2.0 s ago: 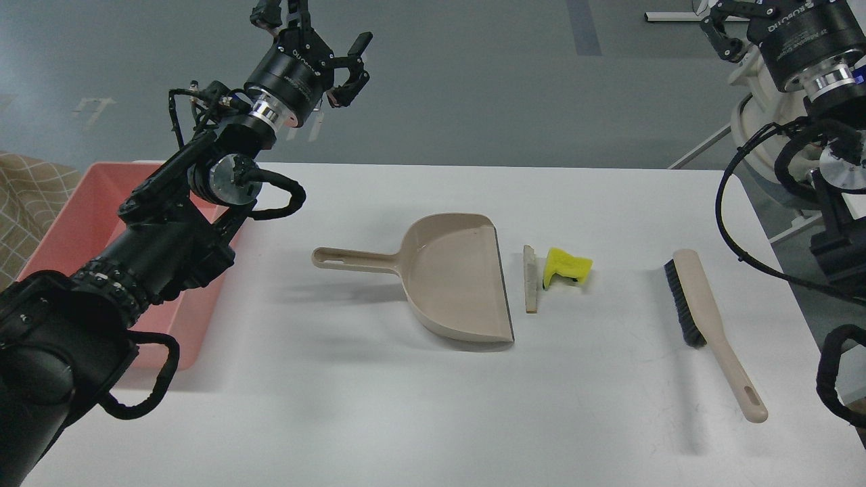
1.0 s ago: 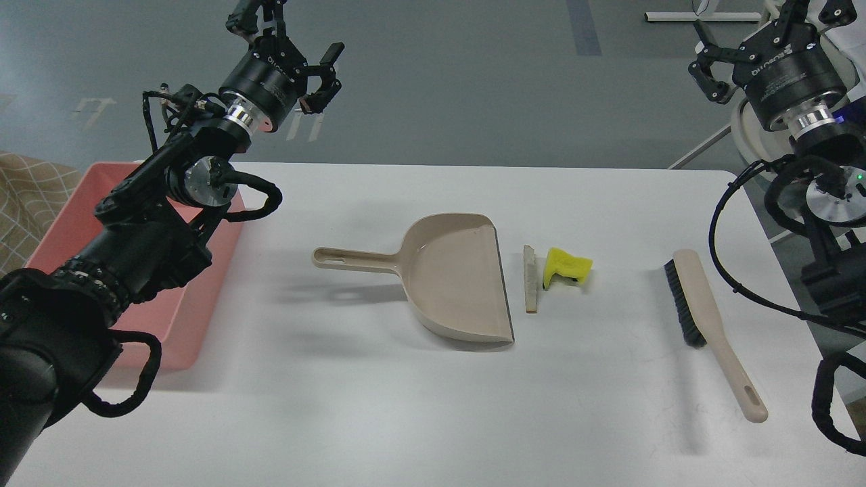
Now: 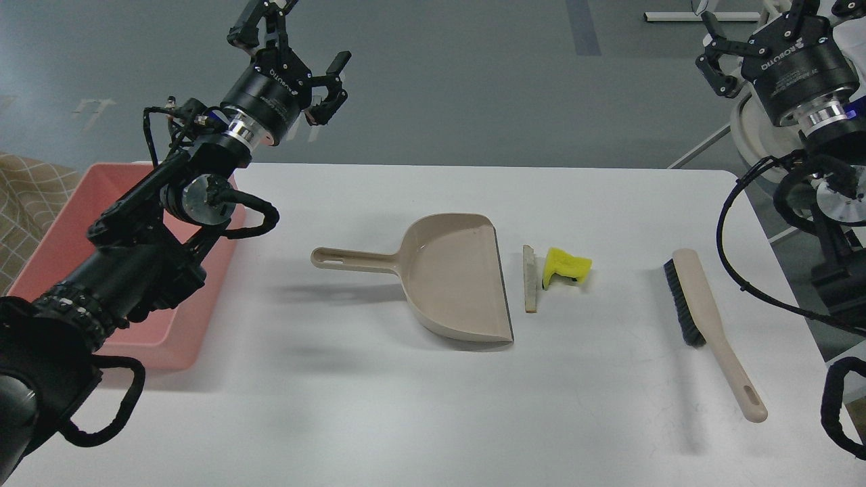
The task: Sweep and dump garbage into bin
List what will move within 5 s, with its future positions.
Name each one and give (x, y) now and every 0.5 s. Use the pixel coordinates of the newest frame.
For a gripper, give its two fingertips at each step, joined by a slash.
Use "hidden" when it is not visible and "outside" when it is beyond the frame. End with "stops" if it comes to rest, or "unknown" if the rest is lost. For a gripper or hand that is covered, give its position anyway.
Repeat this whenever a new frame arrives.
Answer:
robot's left gripper: outside/(341, 53) (256, 50)/(304, 110) (215, 160)/(256, 214) (286, 219)/(305, 258) (309, 256)/(320, 294) (320, 260)/(326, 292) (343, 248)/(351, 280) (349, 242)/(355, 276) (344, 243)/(348, 278) (353, 236)/(356, 264) (356, 236)/(357, 258)
robot's right gripper: outside/(715, 7) outside/(731, 21) outside/(740, 36) outside/(754, 41) outside/(766, 55) (846, 6)/(764, 60) (859, 1)/(775, 56) (860, 5)/(776, 58) outside/(790, 54) outside/(801, 60) outside/(801, 61)

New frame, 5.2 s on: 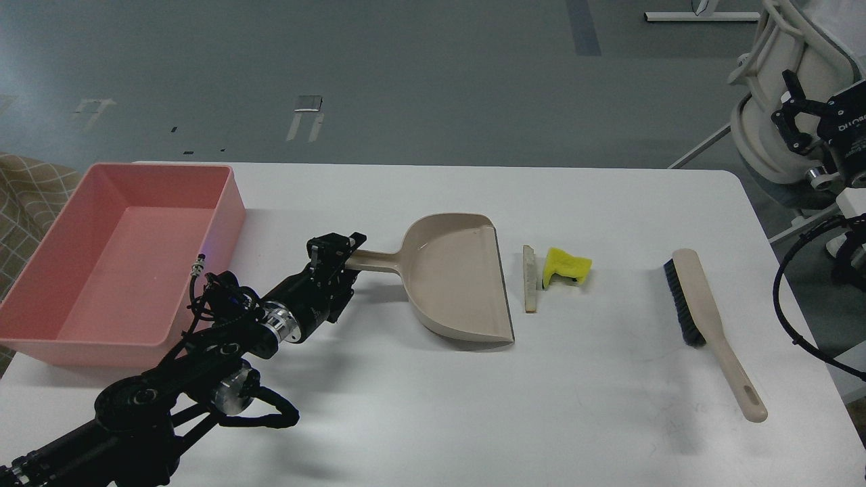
beige dustpan: (441, 275) (449, 258) (453, 243) (445, 248) (439, 261) (444, 262) (442, 262) (430, 264) (430, 271) stops
robot's left gripper: (361, 236)/(362, 259) (366, 239)/(367, 253) (368, 238)/(369, 250) (358, 222)/(358, 227) (357, 239)/(356, 242) (353, 242)/(353, 242) (362, 238)/(362, 240) (350, 243)/(349, 245) (352, 250)/(351, 251) (350, 257)/(350, 259) (344, 259)/(344, 261)
robot's right gripper: outside/(798, 66) outside/(797, 67) outside/(798, 70) outside/(811, 67) outside outside (790, 211)/(831, 226) (748, 251)/(782, 263) (721, 304)/(755, 313) (725, 326)/(762, 337) (719, 347)/(750, 356)

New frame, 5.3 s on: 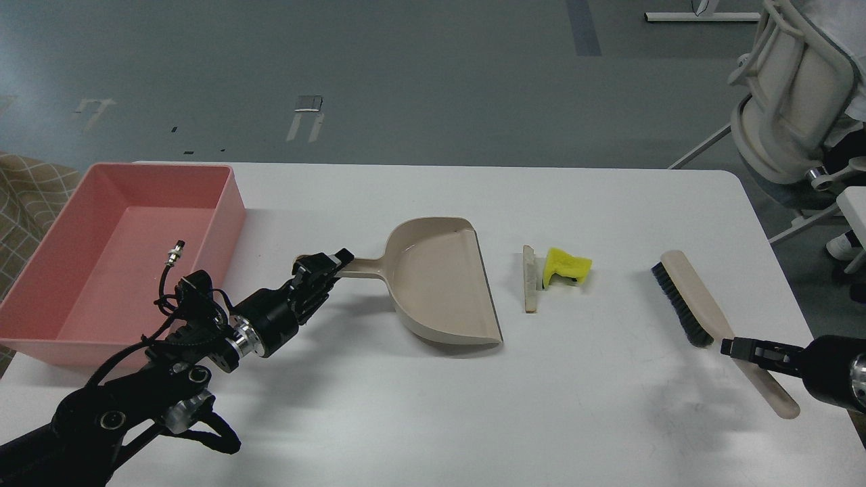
beige hand brush with black bristles: (714, 325) (712, 319) (693, 302) (633, 275) (584, 277) (542, 282) (522, 254) (515, 238) (564, 277) (550, 300) (495, 308)
yellow sponge piece: (567, 266) (567, 266) (567, 266) (563, 266) (545, 267) (510, 273) (472, 283) (440, 294) (435, 301) stops
triangular bread piece: (530, 279) (530, 279) (530, 279) (530, 279) (524, 279) (510, 279) (510, 279) (510, 279) (511, 279) (511, 279) (464, 275)
robot's right gripper: (727, 350)/(740, 353) (734, 354)/(734, 354) (708, 330)/(708, 330) (636, 296)/(636, 296) (599, 302)/(599, 302) (538, 312)/(538, 312) (474, 302)/(474, 302) (532, 264)/(532, 264) (573, 304)/(573, 304) (561, 327)/(561, 327) (495, 337)/(495, 337)

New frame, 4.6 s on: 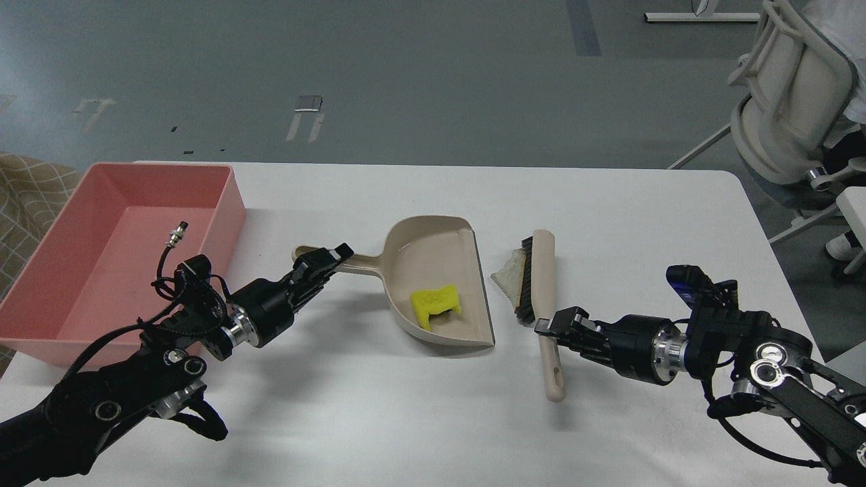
beige dustpan: (421, 277) (422, 277) (429, 277) (445, 277) (442, 273) (440, 270) stops
beige hand brush with black bristles: (543, 304) (494, 300) (529, 263) (674, 262) (707, 300) (706, 318) (707, 319) (704, 315) (689, 326) stops
triangular bread piece: (511, 279) (458, 274) (441, 269) (458, 266) (457, 262) stops
robot's left gripper: (347, 256)/(347, 257) (348, 257)/(347, 258) (354, 253)/(353, 254) (369, 249)/(368, 250) (364, 246)/(363, 247) (365, 242)/(365, 243) stops
robot's right gripper: (542, 331)/(542, 331) (479, 334)/(479, 334) (524, 283)/(524, 283) (679, 287)/(679, 287) (712, 321)/(712, 321) (708, 349)/(708, 349) (707, 347)/(708, 347) (701, 342)/(715, 347) (696, 341)/(716, 348) (717, 220)/(763, 245) (769, 76)/(761, 134)

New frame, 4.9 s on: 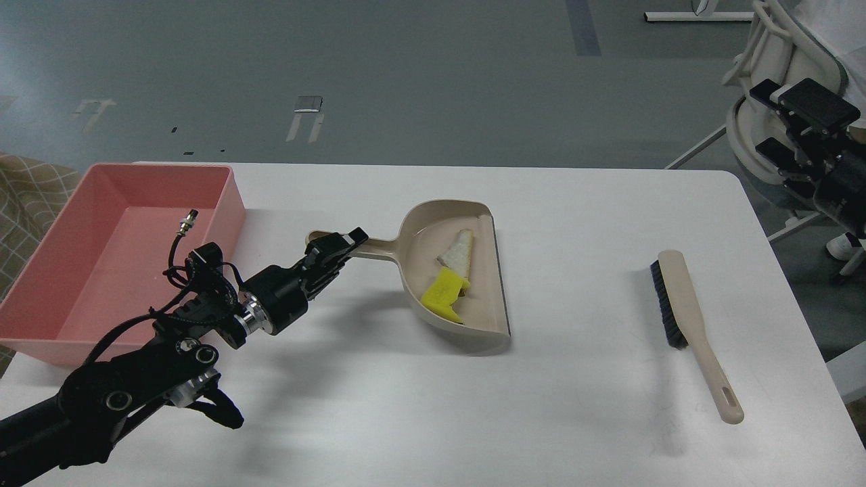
beige dustpan: (436, 265) (433, 252) (425, 225) (380, 193) (305, 167) (216, 166) (135, 190) (110, 227) (83, 212) (47, 227) (47, 214)
yellow sponge piece: (444, 294) (443, 282) (437, 260) (395, 229) (323, 200) (239, 198) (162, 222) (142, 261) (119, 247) (86, 263) (98, 254)
triangular bread piece: (457, 256) (457, 241) (451, 216) (406, 186) (333, 162) (247, 161) (167, 184) (145, 223) (124, 209) (90, 226) (107, 219)
robot's left gripper: (361, 238)/(361, 239) (363, 232)/(363, 233) (343, 200)/(342, 201) (283, 177)/(283, 178) (201, 169)/(201, 170) (98, 184)/(99, 185) outside outside outside outside outside
robot's right gripper: (762, 83)/(763, 139) (790, 53)/(727, 115) (777, 53)/(703, 101) (766, 103)/(700, 146) (768, 115)/(702, 157) (770, 125)/(705, 167) (789, 132)/(723, 172) (805, 136)/(738, 177) (804, 139)/(737, 180) stops

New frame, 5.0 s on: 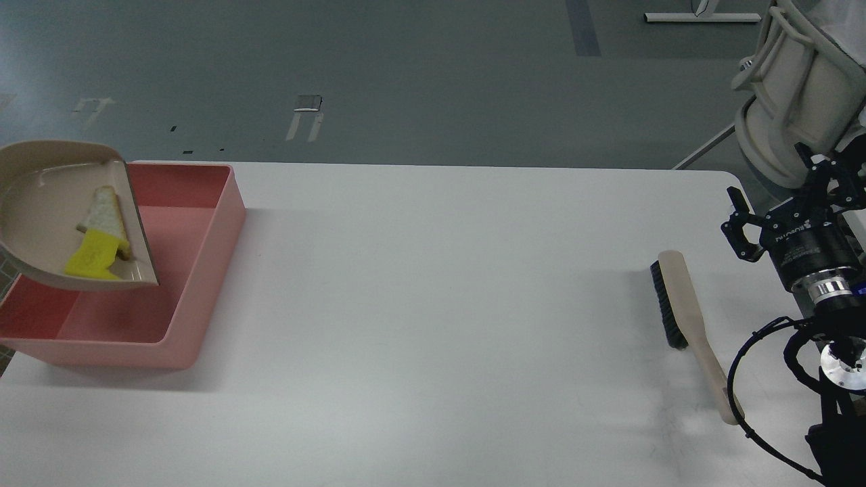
beige dustpan: (47, 214) (48, 203) (65, 157) (139, 80) (218, 101) (286, 133) (331, 184) (365, 221) (408, 249) (413, 267) (422, 291)
yellow sponge piece: (96, 254) (136, 261) (168, 279) stops
triangular bread piece: (104, 218) (162, 239) (187, 246) (187, 246) (187, 246) (187, 246) (187, 246) hidden (187, 246) stops
robot's left gripper: outside outside outside outside (55, 41)/(56, 43) (149, 95)/(149, 96) (213, 148)/(213, 149) (256, 190)/(256, 191) (321, 216)/(321, 217) (340, 242)/(340, 243) (347, 257)/(346, 258)
robot's right gripper: (806, 144)/(739, 184) (805, 147)/(738, 187) (802, 153)/(737, 192) (808, 145)/(741, 184) (813, 88)/(739, 132) (802, 71)/(729, 118) (790, 64)/(718, 112) (788, 80)/(718, 126) (788, 89)/(719, 134) (786, 95)/(718, 139) (785, 103)/(717, 148)

